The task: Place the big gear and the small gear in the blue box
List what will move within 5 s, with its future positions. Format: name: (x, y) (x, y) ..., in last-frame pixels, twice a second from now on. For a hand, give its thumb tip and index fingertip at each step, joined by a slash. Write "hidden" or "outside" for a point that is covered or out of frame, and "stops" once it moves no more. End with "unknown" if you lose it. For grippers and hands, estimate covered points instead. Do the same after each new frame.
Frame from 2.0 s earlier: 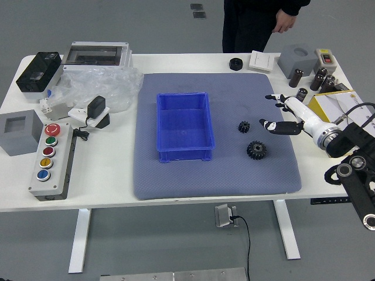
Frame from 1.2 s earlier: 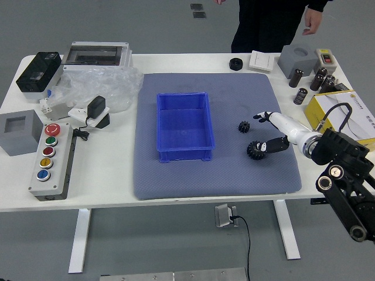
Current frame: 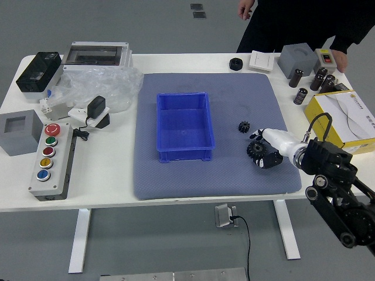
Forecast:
big black gear: (257, 150) (257, 150) (256, 150) (257, 151) (256, 149) (259, 130) (251, 109) (221, 101) (195, 110) (176, 129) (166, 141)
white robot hand: (257, 162)/(250, 138) (258, 162)/(251, 139) (254, 163)/(248, 143) (255, 160)/(250, 143) (253, 156)/(251, 140) (255, 137)/(254, 121) (249, 117)/(246, 99) (219, 110)/(215, 91) (193, 119)/(188, 100) (184, 124)/(179, 94) (203, 120)/(201, 84)
human hand on the left: (245, 18)/(247, 19) (242, 21)/(244, 23) (244, 20)/(247, 21) (245, 20)/(248, 21) (245, 20)/(247, 22) (243, 21)/(245, 23) (243, 22)/(245, 22) (245, 17)/(249, 19) (239, 25)/(239, 28) (226, 35)/(225, 36) (225, 35)/(224, 37)

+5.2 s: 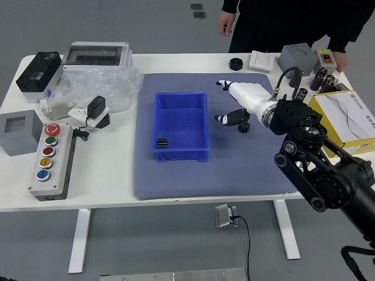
small black gear: (244, 127) (244, 127) (244, 127) (244, 127) (244, 127) (244, 128) (244, 128) (244, 128) (244, 128) (246, 124) (248, 116)
white robot hand: (216, 118)/(216, 83) (231, 130)/(233, 114) (234, 131)/(236, 116) (237, 131)/(238, 118) (240, 132)/(240, 120) (243, 133)/(241, 121) (243, 133)/(241, 122) (243, 133)/(241, 122) (243, 133)/(241, 122) (246, 129)/(243, 118) (248, 122)/(245, 110)
human hand on the left: (228, 34)/(227, 36) (194, 33)/(196, 41) (183, 53)/(183, 63) (172, 72)/(171, 85) (160, 91)/(158, 106) (158, 96)/(156, 112) (166, 58)/(170, 73) (182, 53)/(171, 67) (200, 58)/(169, 72) stops
human hand on the right: (336, 66)/(340, 72) (336, 62)/(343, 70) (321, 51)/(325, 59) (306, 39)/(308, 48) (292, 27)/(291, 36) (289, 27)/(288, 35) (286, 33)/(285, 41) (290, 39)/(299, 46) (296, 45)/(316, 51) stops

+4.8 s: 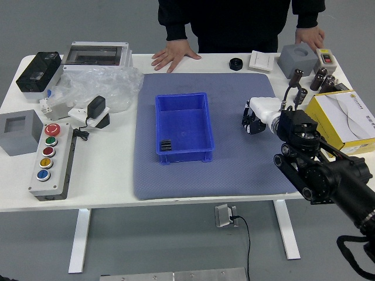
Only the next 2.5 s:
small black gear: (247, 121) (248, 108) (228, 96) (197, 107) (187, 138) (166, 135)
white robot hand: (247, 127)/(244, 115) (250, 115)/(246, 101) (230, 104)/(225, 89) (201, 111)/(194, 95) (190, 124)/(185, 104) (203, 114)/(204, 82)
human hand on the left: (200, 58)/(169, 72) (200, 58)/(168, 73) (200, 58)/(168, 73) (199, 55)/(172, 68) (195, 38)/(192, 44) (173, 45)/(171, 53)
human hand on the right: (296, 45)/(316, 51) (298, 45)/(316, 52) (298, 45)/(316, 51) (298, 45)/(317, 51) (304, 44)/(319, 50) (306, 44)/(321, 50)

